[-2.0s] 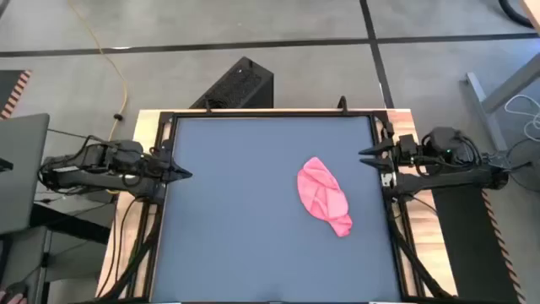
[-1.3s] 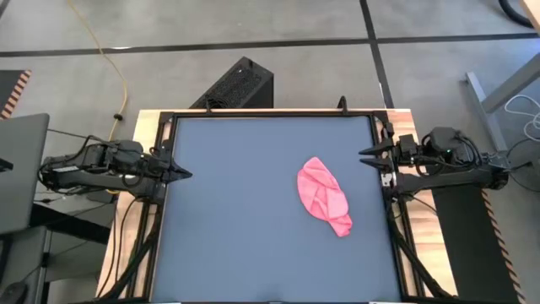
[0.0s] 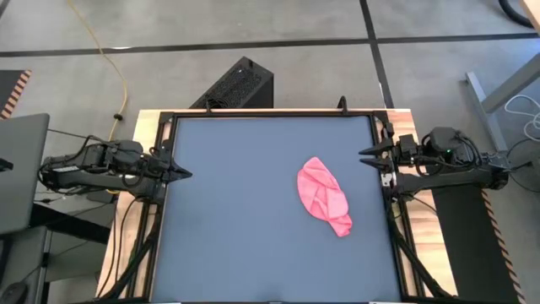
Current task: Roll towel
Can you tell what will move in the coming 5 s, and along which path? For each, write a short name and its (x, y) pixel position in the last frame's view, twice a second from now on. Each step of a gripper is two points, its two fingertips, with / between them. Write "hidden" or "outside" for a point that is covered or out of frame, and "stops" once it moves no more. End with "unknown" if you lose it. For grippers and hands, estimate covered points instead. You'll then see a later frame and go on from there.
pink towel: (323, 196) (323, 196) (323, 196) (323, 196) (323, 196) (316, 193) (297, 186) (288, 183) (291, 184) (294, 184) (295, 183)
robot's left gripper: (193, 175)/(193, 175) (211, 167)/(211, 167) (232, 182)/(232, 182) (246, 199)/(246, 199) (249, 187)/(249, 189) (248, 181)/(249, 188) (252, 175)/(252, 182) (252, 179)/(254, 186) (282, 185)/(284, 195) (301, 195)/(298, 205) (300, 189)/(299, 198)
robot's right gripper: (355, 162)/(354, 155) (355, 162)/(354, 155) (337, 152)/(337, 146) (305, 178)/(307, 175) (304, 173)/(306, 168) (302, 169)/(302, 169) (296, 160)/(296, 160) (301, 174)/(305, 168) (313, 176)/(314, 175) stops

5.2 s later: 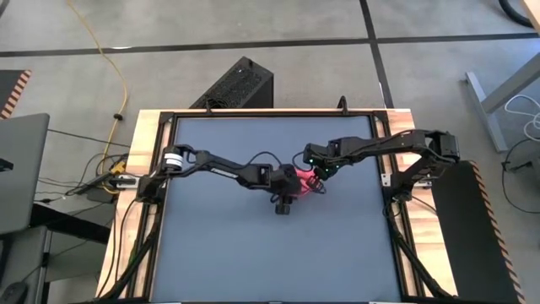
pink towel: (295, 182) (286, 187) (267, 199) (259, 200) (259, 201) (259, 201) (265, 204) (272, 208) stops
robot's left gripper: (295, 189)/(295, 196) (286, 201)/(286, 201) (254, 194)/(254, 194) (247, 202)/(247, 202) (247, 201)/(246, 207) (247, 200)/(245, 205) (248, 187)/(248, 193) (270, 196)/(268, 203) (276, 212)/(273, 219) (280, 209)/(278, 216) (282, 211)/(282, 212)
robot's right gripper: (317, 176)/(317, 176) (320, 178)/(321, 177) (324, 180)/(324, 180) (283, 205)/(284, 200) (276, 210)/(276, 201) (276, 221)/(275, 217) (308, 228)/(308, 228) (314, 232)/(314, 224) (314, 233)/(315, 224) stops

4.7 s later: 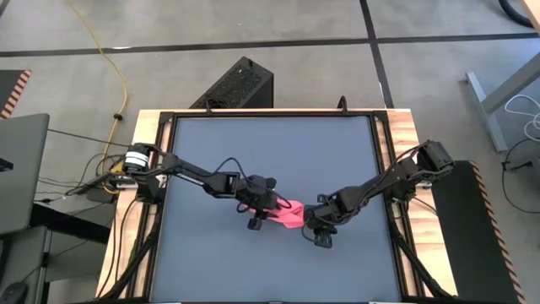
pink towel: (272, 208) (275, 209) (274, 209) (273, 209) (275, 193) (271, 150) (266, 151) (268, 157) (273, 158) (260, 168) (263, 207)
robot's left gripper: (282, 210)/(280, 217) (281, 211)/(281, 211) (280, 209)/(280, 209) (279, 209)/(279, 209) (271, 173)/(271, 173) (227, 120)/(227, 120) (215, 138)/(215, 138) (217, 136)/(217, 136) (222, 139)/(222, 139) (220, 158)/(220, 158) (199, 216)/(199, 216)
robot's right gripper: (314, 234)/(315, 225) (314, 218)/(319, 210) (312, 220)/(317, 214) (315, 224)/(319, 220) (317, 191)/(317, 191) (317, 126)/(317, 126) (313, 127)/(313, 127) (303, 131)/(303, 131) (301, 145)/(301, 145) (306, 161)/(306, 161) (314, 211)/(314, 210)

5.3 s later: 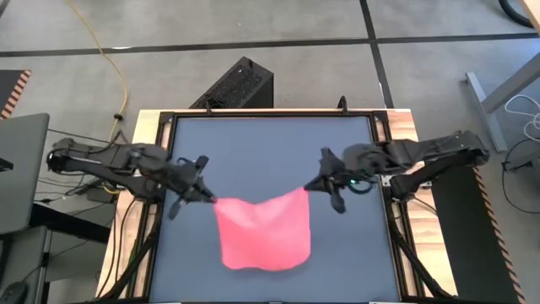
pink towel: (264, 231) (265, 204) (265, 200) stops
robot's left gripper: (217, 199)/(217, 199) (225, 179)/(225, 179) (224, 196)/(224, 196) (232, 202)/(232, 202) (231, 174)/(231, 174) (227, 195)/(227, 195) (233, 211)/(233, 211) (234, 216)/(234, 216) (231, 210)/(231, 210) (233, 213)/(233, 213) (233, 214)/(233, 215)
robot's right gripper: (306, 191)/(306, 190) (300, 169)/(300, 168) (298, 189)/(298, 188) (298, 190)/(298, 190) (296, 151)/(296, 151) (300, 178)/(300, 178) (305, 194)/(305, 194) (305, 200)/(305, 200) (303, 203)/(303, 203) (304, 204)/(304, 203) (307, 211)/(307, 206)

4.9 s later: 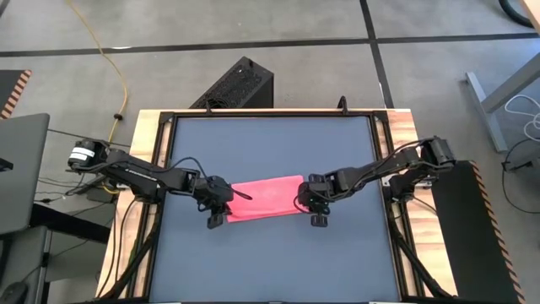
robot's left gripper: (233, 214)/(233, 214) (231, 215)/(231, 219) (236, 201)/(236, 205) (241, 207)/(241, 209) (249, 207)/(249, 208) (250, 185)/(250, 187) (240, 200)/(240, 202) (238, 218)/(238, 219) (263, 212)/(264, 213) (259, 216)/(259, 217) (242, 219)/(242, 220)
robot's right gripper: (307, 210)/(307, 206) (309, 214)/(309, 207) (302, 212)/(302, 206) (304, 211)/(305, 207) (310, 199)/(310, 194) (306, 184)/(306, 179) (290, 203)/(292, 198) (297, 196)/(299, 191) (306, 190)/(307, 185) (276, 221)/(275, 216) (265, 234)/(266, 231)

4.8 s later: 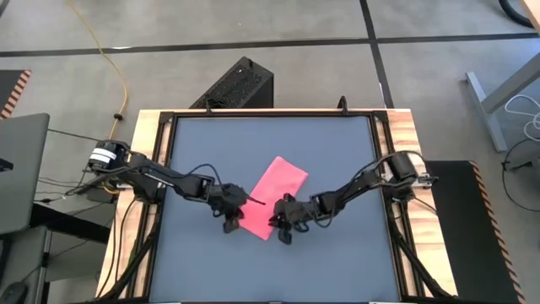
pink towel: (272, 197) (269, 210) (275, 222) (281, 221) (286, 219) (287, 218) (287, 218) (284, 212) stops
robot's left gripper: (245, 216)/(245, 218) (238, 230)/(237, 232) (263, 208)/(263, 209) (280, 192)/(280, 192) (279, 181)/(279, 181) (278, 180)/(278, 180) (276, 182)/(276, 182) (276, 183)/(276, 183) (266, 180)/(266, 180) (257, 205)/(257, 205) (271, 223)/(271, 223)
robot's right gripper: (269, 226)/(269, 222) (267, 243)/(268, 242) (277, 247)/(278, 246) (289, 244)/(289, 243) (299, 255)/(299, 254) (296, 254)/(296, 253) (302, 267)/(302, 266) (300, 228)/(300, 228) (295, 205)/(295, 204) (292, 196)/(293, 196) (295, 189)/(295, 188)

